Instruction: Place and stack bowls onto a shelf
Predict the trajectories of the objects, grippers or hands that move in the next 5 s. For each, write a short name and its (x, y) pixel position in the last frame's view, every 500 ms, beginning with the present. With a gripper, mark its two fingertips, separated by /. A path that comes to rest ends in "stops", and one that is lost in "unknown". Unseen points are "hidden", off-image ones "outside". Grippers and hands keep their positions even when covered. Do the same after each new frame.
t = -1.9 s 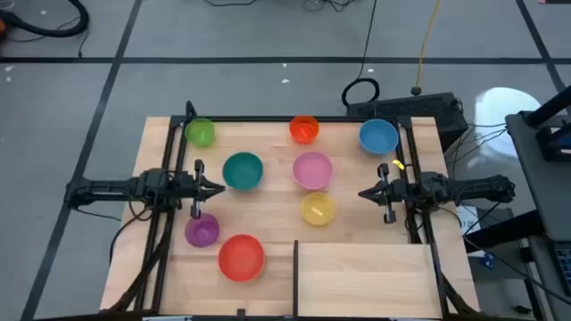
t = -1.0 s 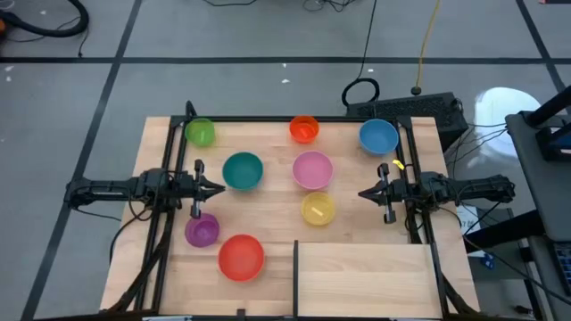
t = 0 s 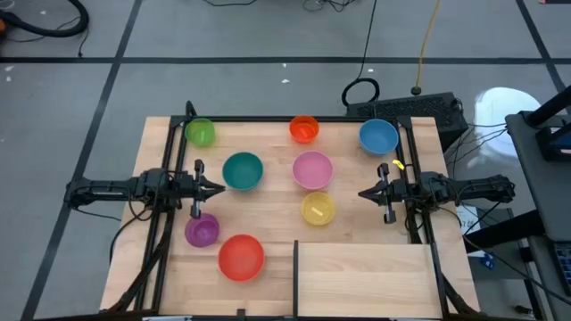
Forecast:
robot's right gripper: (358, 196)/(358, 196) (358, 196)/(358, 196) (358, 196)/(358, 196) (359, 185)/(359, 185) (356, 172)/(356, 172) (357, 140)/(357, 140) (362, 125)/(362, 125) (364, 131)/(366, 129) (368, 141)/(374, 136) (370, 152)/(377, 145) (369, 156)/(375, 149)

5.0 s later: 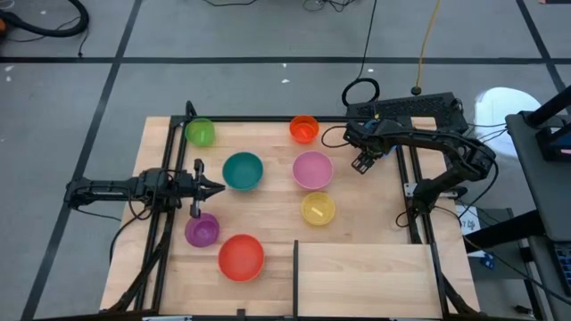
blue bowl: (378, 137) (379, 153) (380, 169) (381, 185) (395, 219) (409, 254) (421, 278) (422, 289) (422, 290) (411, 286) (406, 283)
robot's right gripper: (369, 156)/(375, 149) (373, 157)/(373, 156) (368, 165)/(368, 165) (366, 198)/(366, 198) (379, 231)/(379, 231) (389, 257)/(389, 257) (393, 284)/(393, 284) (390, 290)/(393, 289) (390, 290)/(393, 289) (380, 289)/(382, 289) (379, 295)/(381, 295)

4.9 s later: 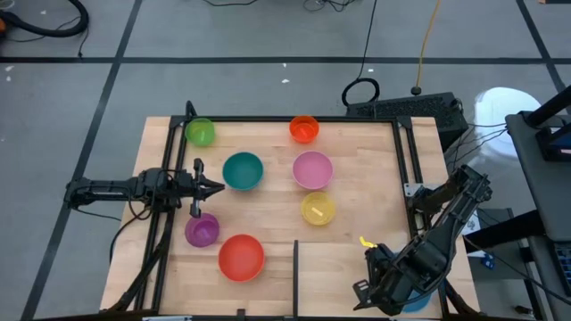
purple bowl: (202, 230) (202, 230) (202, 230) (202, 230) (202, 230) (202, 230) (201, 226) (199, 221) (221, 218) (257, 216) (299, 241)
robot's left gripper: (225, 187)/(225, 189) (225, 187)/(225, 189) (225, 181)/(225, 183) (226, 188)/(226, 190) (223, 217)/(223, 218) (206, 245)/(205, 247) (202, 239)/(200, 252) (201, 244)/(201, 244) (205, 225)/(205, 225) (247, 225)/(247, 225) (291, 260)/(290, 260)
robot's right gripper: (379, 295)/(381, 294) (378, 292)/(385, 289) (372, 270)/(377, 266) (349, 235)/(352, 228) (316, 231)/(319, 224) (300, 252)/(301, 244) (300, 251)/(301, 243) (299, 250)/(300, 242) (300, 242)/(301, 234) (323, 227)/(325, 219) (342, 206)/(344, 198)

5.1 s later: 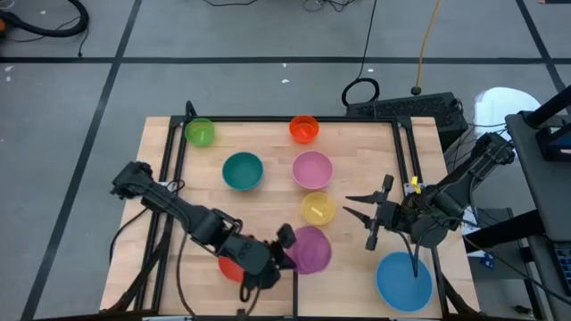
purple bowl: (308, 250) (328, 271) (330, 276) (333, 276) stops
pink bowl: (313, 170) (313, 170) (313, 170) (313, 170) (313, 170) (313, 170) (313, 170) (313, 170) (313, 170) (318, 169) (333, 170)
robot's left gripper: (297, 266)/(297, 266) (315, 286)/(315, 286) (317, 290)/(317, 291) (322, 286)/(316, 292) (306, 266)/(301, 275) (289, 240)/(288, 245) (282, 233)/(281, 238) (273, 230)/(273, 235) (273, 236)/(272, 241) stops
robot's right gripper: (343, 205)/(346, 197) (350, 199)/(352, 191) (350, 199)/(352, 191) (350, 199)/(352, 191) (346, 197)/(349, 190) (317, 181)/(319, 174) (314, 185)/(315, 179) (314, 187)/(315, 181) (318, 187)/(318, 182) (319, 184)/(319, 183) (325, 190)/(325, 190)

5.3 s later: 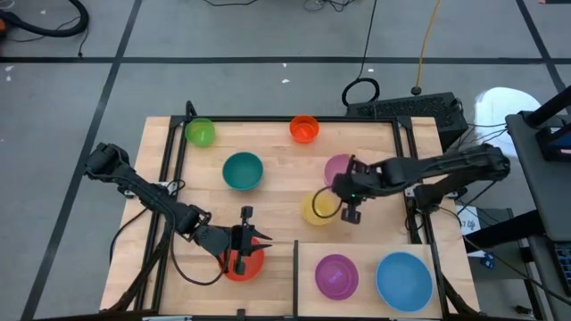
pink bowl: (345, 175) (366, 188) (372, 217) (389, 251) (406, 274) (406, 279) (405, 283) (406, 286) (405, 285) (403, 282) (402, 281)
robot's right gripper: (338, 196)/(338, 196) (357, 208)/(357, 208) (366, 232)/(366, 232) (383, 274)/(383, 274) (402, 299)/(402, 298) (396, 304)/(396, 304) (394, 302)/(395, 301) (397, 310)/(398, 305) (398, 309)/(399, 305) (392, 311)/(392, 310) (398, 308)/(399, 303)

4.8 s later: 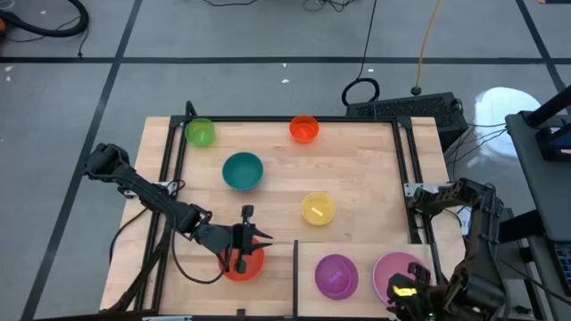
robot's left gripper: (273, 239)/(272, 244) (273, 239)/(272, 244) (273, 239)/(272, 244) (275, 225)/(275, 230) (266, 191)/(267, 195) (220, 153)/(223, 155) (201, 142)/(209, 147) (200, 138)/(208, 144) (201, 141)/(208, 147) (206, 145)/(206, 145) (209, 148)/(209, 148)
robot's right gripper: (390, 310)/(391, 305) (403, 312)/(403, 311) (400, 307)/(400, 307) (368, 271)/(368, 271) (339, 237)/(339, 237) (330, 232)/(330, 232) (326, 241)/(326, 241) stops

